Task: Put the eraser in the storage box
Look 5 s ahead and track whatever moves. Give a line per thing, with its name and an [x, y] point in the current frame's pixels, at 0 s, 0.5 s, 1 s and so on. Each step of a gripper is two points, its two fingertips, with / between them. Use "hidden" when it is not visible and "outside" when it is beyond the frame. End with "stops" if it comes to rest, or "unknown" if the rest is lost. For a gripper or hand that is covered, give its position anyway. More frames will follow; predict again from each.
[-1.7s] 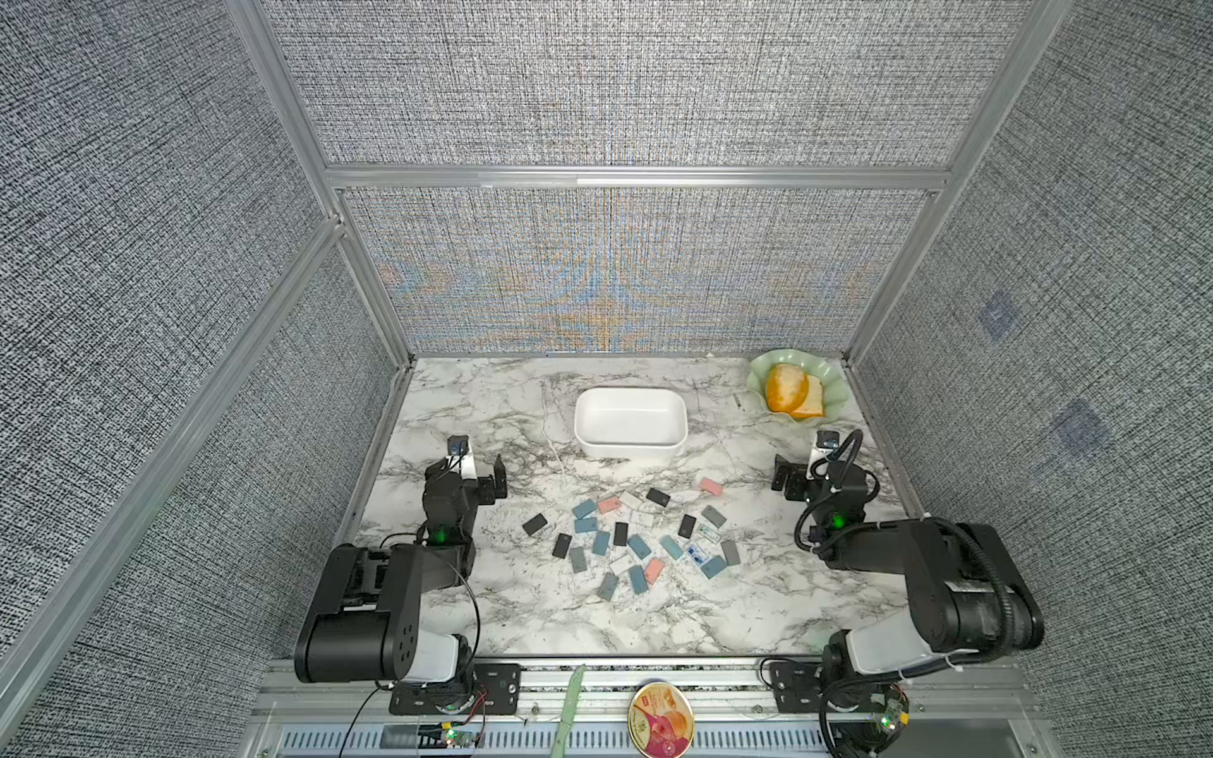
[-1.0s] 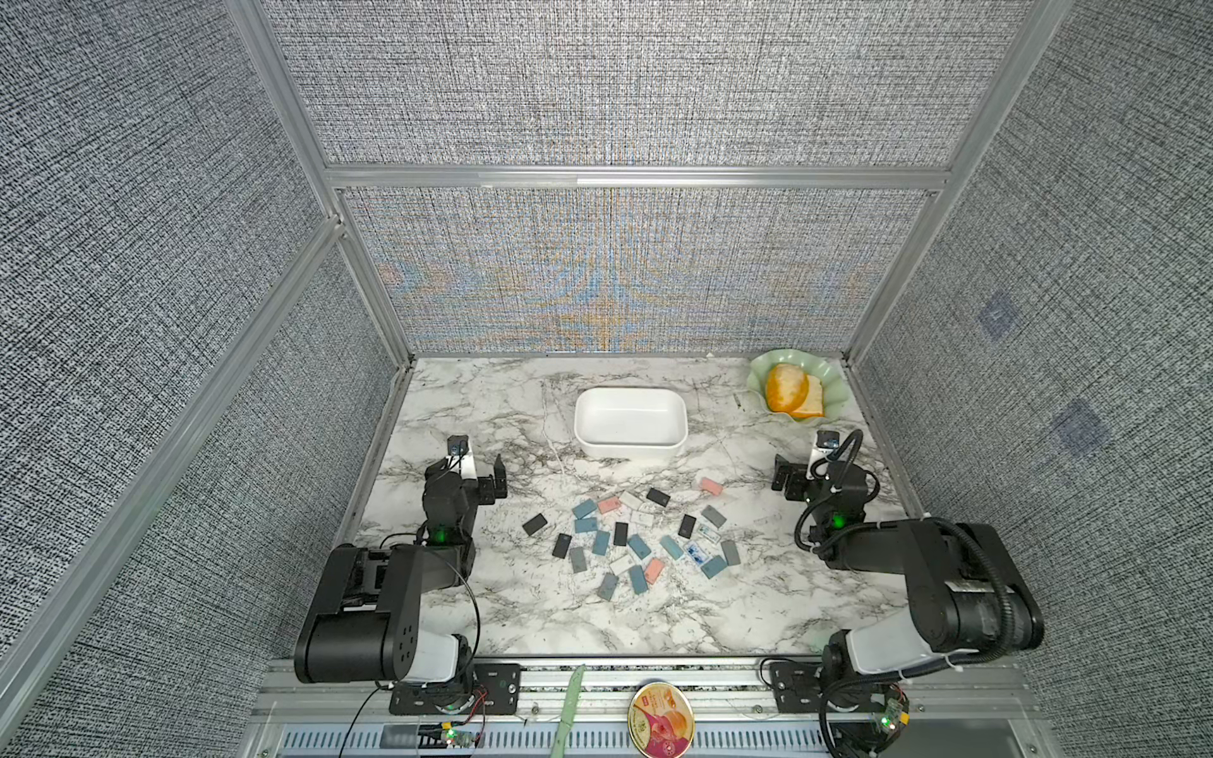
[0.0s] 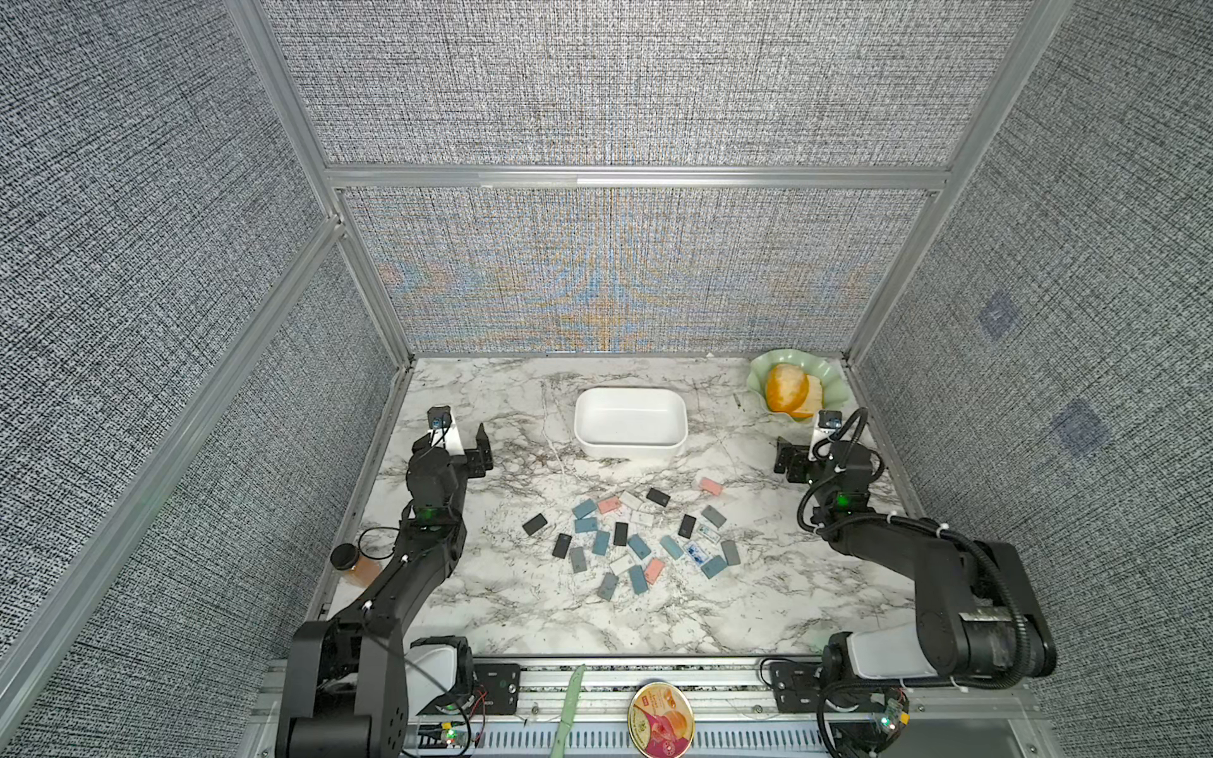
pink eraser: [711, 487] [711, 487] [711, 487] hidden hidden hidden hidden hidden hidden [584, 491] [584, 491]
robot's left gripper: [439, 430]/[481, 426] [454, 416]/[496, 414] [473, 422]/[514, 424] [478, 436]/[518, 442] stops
robot's right gripper: [779, 439]/[824, 441] [781, 433]/[828, 434] [751, 450]/[788, 443] [717, 494]/[742, 490] [701, 483]/[724, 477] [699, 482]/[721, 474] [698, 487]/[718, 478] [701, 494]/[719, 487] [709, 490]/[715, 487] [713, 468]/[715, 467] [707, 468]/[711, 466]

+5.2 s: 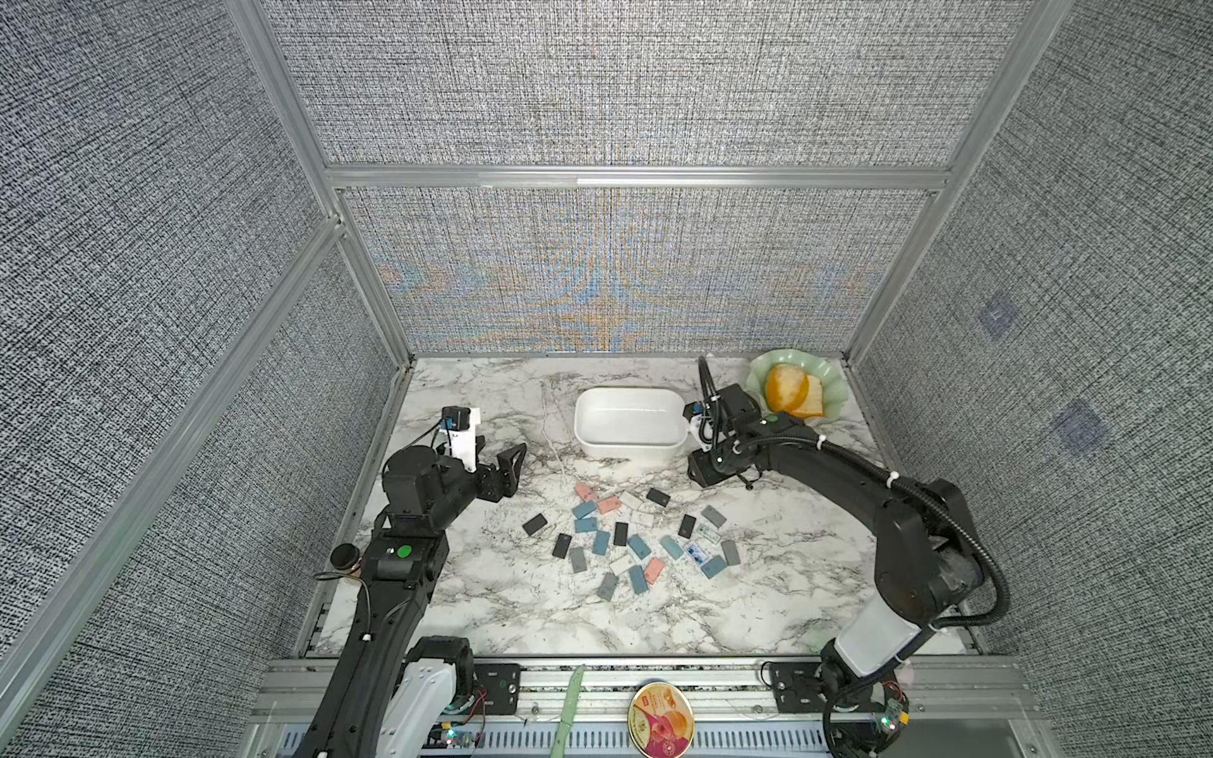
black eraser: [658, 496] [658, 496] [660, 496] [661, 496] [663, 496] [662, 478] hidden hidden hidden [660, 430] [660, 430]
robot's right gripper: [691, 475]/[705, 469] [658, 502]/[680, 486] [654, 503]/[675, 487] [655, 500]/[669, 488] [656, 500]/[665, 493] [655, 482]/[665, 476] [650, 437]/[660, 431] [651, 419]/[661, 414] [652, 429]/[661, 425] [650, 432]/[667, 424] [649, 412]/[670, 403]

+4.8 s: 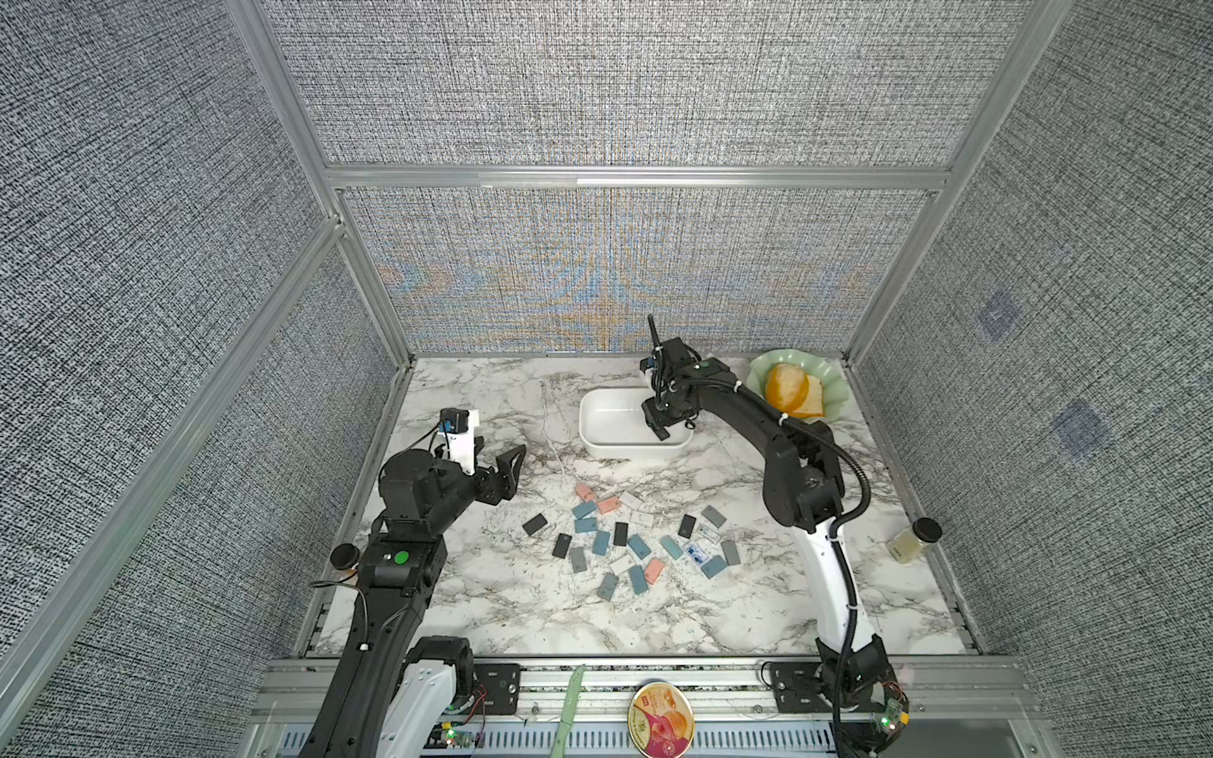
robot's right gripper: [649, 423]/[668, 414] [662, 410]/[684, 400] [708, 485]/[731, 475] [709, 522]/[732, 514] [703, 518]/[726, 511] [701, 518]/[725, 512] [705, 518]/[719, 515] [704, 508]/[716, 505] [687, 457]/[699, 454] [656, 420]/[668, 417] [642, 422]/[652, 420]

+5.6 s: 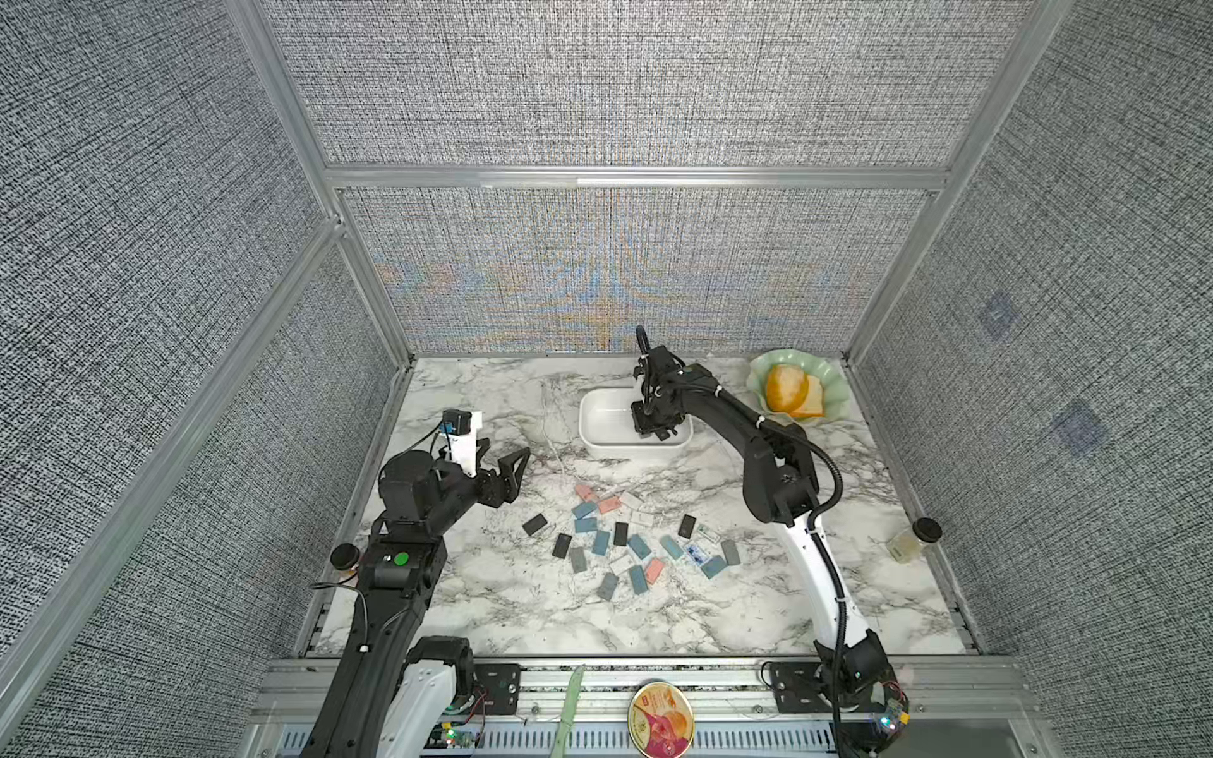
robot's left gripper: [490, 441]/[528, 451] [490, 441]/[528, 451] [489, 440]/[527, 450] [512, 450]/[542, 452] [548, 486]/[574, 477] [571, 486]/[596, 475] [569, 499]/[592, 488] [574, 495]/[591, 487] [577, 497]/[591, 491] [583, 491]/[596, 487] [584, 490]/[603, 486]
robot's right gripper: [636, 429]/[647, 426] [624, 425]/[647, 421] [633, 399]/[658, 393] [675, 434]/[703, 427] [709, 430]/[741, 422] [741, 442]/[776, 435] [751, 445]/[786, 439] stops

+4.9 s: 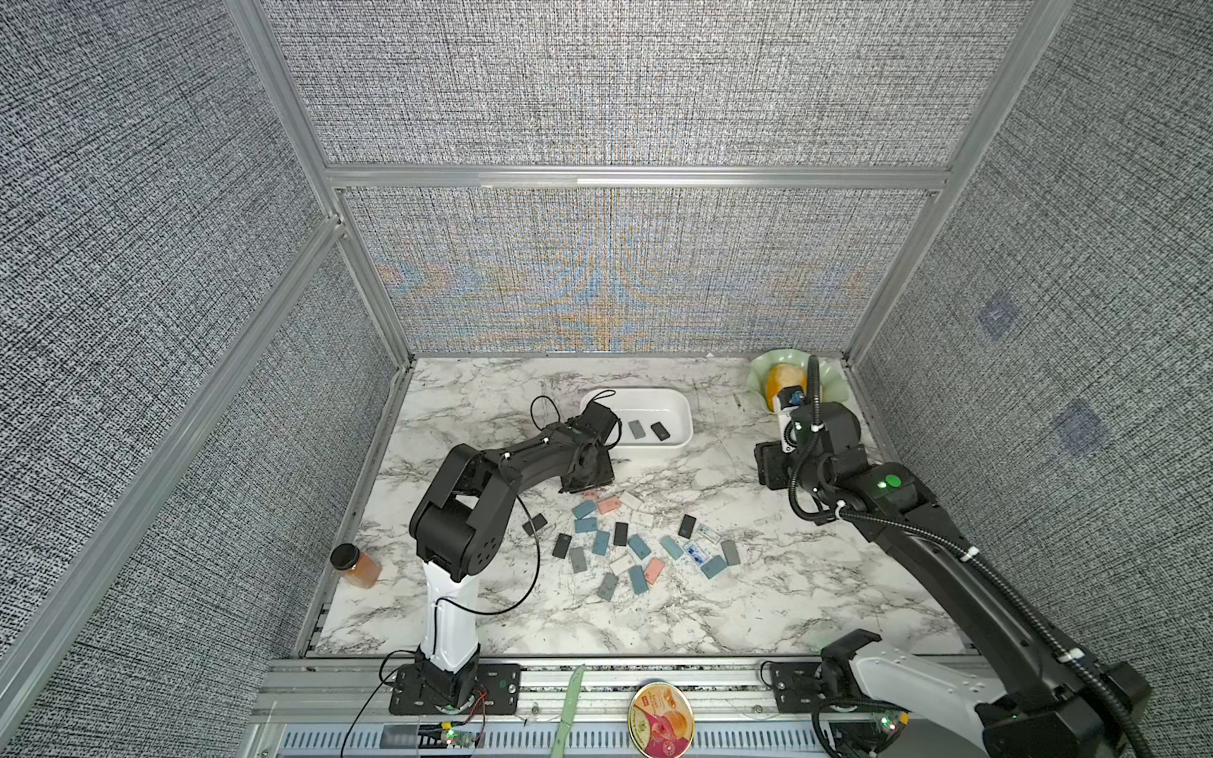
pink eraser: [589, 491] [589, 491] hidden hidden hidden hidden hidden hidden hidden [608, 426] [608, 426]
robot's left gripper: [583, 490]/[602, 485] [583, 490]/[600, 487] [577, 496]/[594, 494] [581, 497]/[591, 496] [585, 489]/[596, 488] [598, 424]/[608, 423] [597, 412]/[607, 411] [603, 418]/[613, 417] [600, 422]/[619, 420] [606, 390]/[627, 386] [609, 377]/[631, 372]
robot's right gripper: [757, 452]/[792, 447] [757, 452]/[792, 447] [757, 454]/[792, 449] [758, 455]/[793, 449] [757, 454]/[792, 449] [756, 453]/[791, 448] [764, 451]/[800, 446] [764, 450]/[800, 446] [763, 448]/[799, 444] [756, 464]/[791, 460] [736, 519]/[768, 519]

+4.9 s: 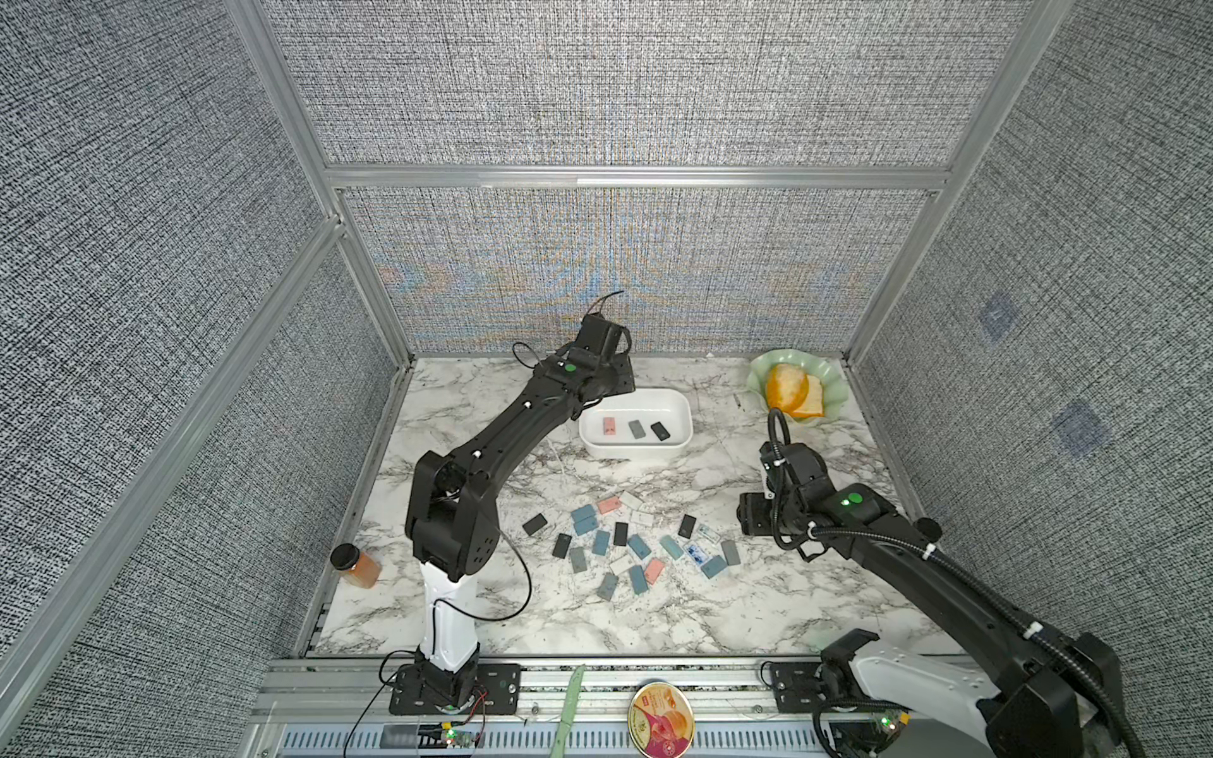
robot's left gripper: [608, 378]/[631, 374] [603, 396]/[625, 393] [593, 412]/[615, 410] [587, 419]/[610, 416] stops
robot's right gripper: [739, 512]/[772, 511] [726, 538]/[757, 540] [722, 543]/[752, 545] [719, 543]/[747, 544] [719, 546]/[744, 548] [722, 547]/[747, 549] [721, 546]/[744, 548] [721, 546]/[741, 547] stops

